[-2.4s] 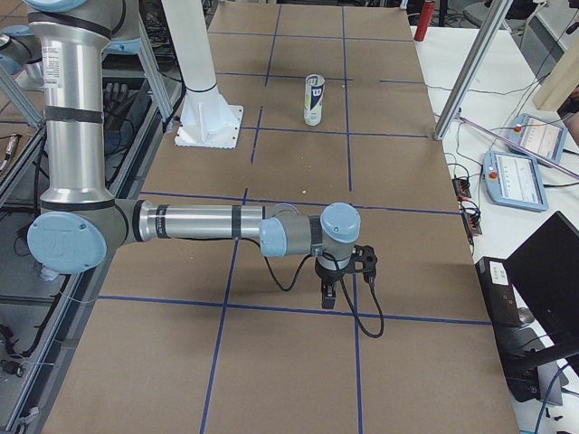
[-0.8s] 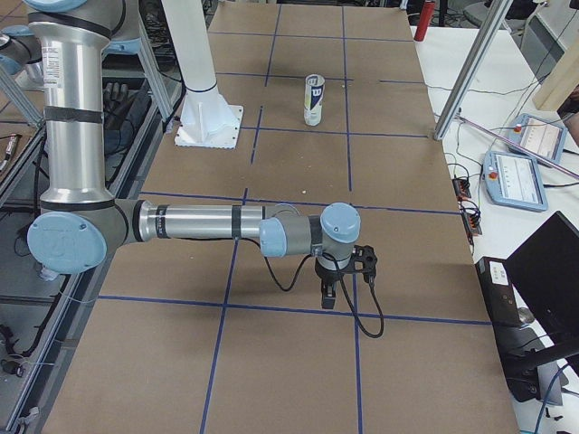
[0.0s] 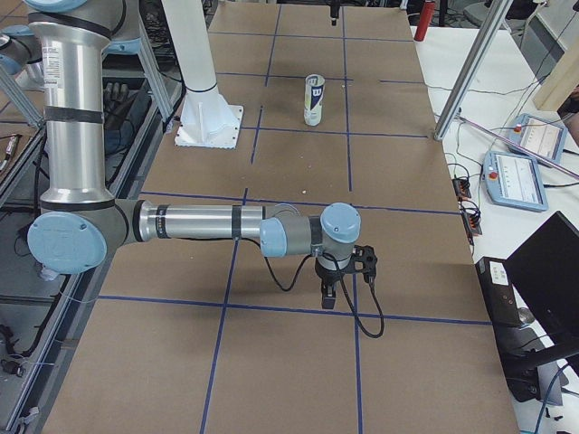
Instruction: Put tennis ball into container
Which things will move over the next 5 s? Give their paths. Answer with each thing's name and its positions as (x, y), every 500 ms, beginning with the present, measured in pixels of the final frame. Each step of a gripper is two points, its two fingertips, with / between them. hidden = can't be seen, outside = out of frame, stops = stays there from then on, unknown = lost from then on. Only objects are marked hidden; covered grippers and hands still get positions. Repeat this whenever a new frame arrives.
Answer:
left gripper: (334, 25)/(334, 20) (331, 50)/(331, 44) (328, 65)/(328, 59) (324, 73)/(324, 66) (320, 81)/(320, 74) (319, 84)/(319, 77) (318, 85)/(318, 79) (320, 76)/(320, 70) (323, 64)/(322, 59) (320, 62)/(317, 57) (318, 71)/(315, 65)

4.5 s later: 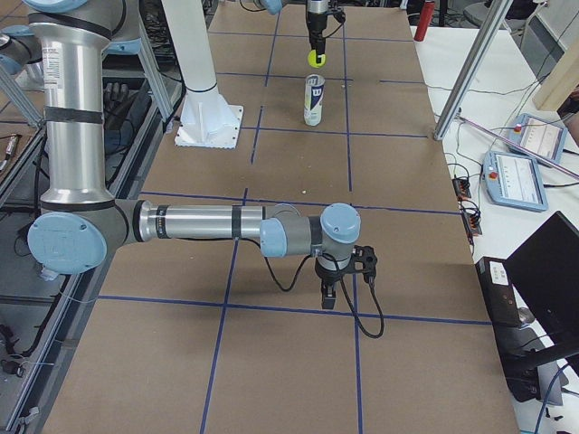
yellow tennis ball: (317, 59) (315, 68) (316, 70) (317, 71) (317, 73) (316, 80) (315, 84) stops
left gripper: (319, 62)/(317, 57) (318, 71)/(315, 66) (319, 73)/(315, 68) (320, 75)/(315, 69) (321, 76)/(316, 70) (322, 77)/(315, 68) (325, 70)/(317, 61) (332, 50)/(327, 42) (340, 30)/(337, 23) (346, 14)/(345, 8) outside

